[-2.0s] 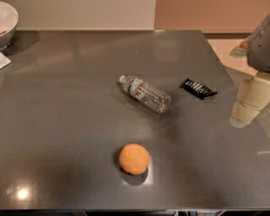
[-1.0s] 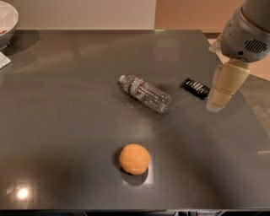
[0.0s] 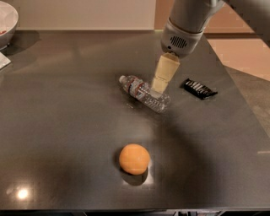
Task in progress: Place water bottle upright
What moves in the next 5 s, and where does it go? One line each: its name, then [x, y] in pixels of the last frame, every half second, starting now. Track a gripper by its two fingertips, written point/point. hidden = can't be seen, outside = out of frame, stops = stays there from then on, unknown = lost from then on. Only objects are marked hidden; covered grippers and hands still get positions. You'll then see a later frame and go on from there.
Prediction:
clear plastic water bottle: [146, 94] [146, 94] [146, 94] [146, 94] [146, 94] [146, 93] [146, 90] [142, 82] [136, 75] [130, 68] [126, 62]
robot gripper: [155, 95]/[174, 50] [134, 93]/[158, 55] [121, 93]/[149, 64] [117, 96]/[147, 69] [122, 97]/[143, 76] [127, 95]/[139, 80] [127, 91]/[138, 78] [123, 81]/[132, 68] [119, 72]/[127, 59] [115, 64]/[123, 51] [111, 57]/[120, 45]

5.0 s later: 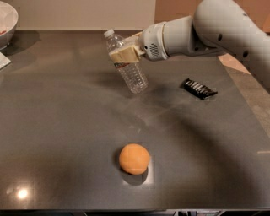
clear plastic water bottle: [126, 62] [123, 63] [121, 64] [121, 66] [120, 67] [121, 68] [121, 68] [123, 70] stops
robot gripper: [111, 57]/[120, 45] [110, 57]/[119, 45] [111, 59]/[120, 46] [112, 61]/[121, 48] [112, 62]/[122, 49] [112, 63]/[123, 50] [112, 63]/[124, 51] [110, 77]/[134, 43] [109, 81]/[136, 40] [107, 79]/[132, 37] [103, 75]/[126, 30]

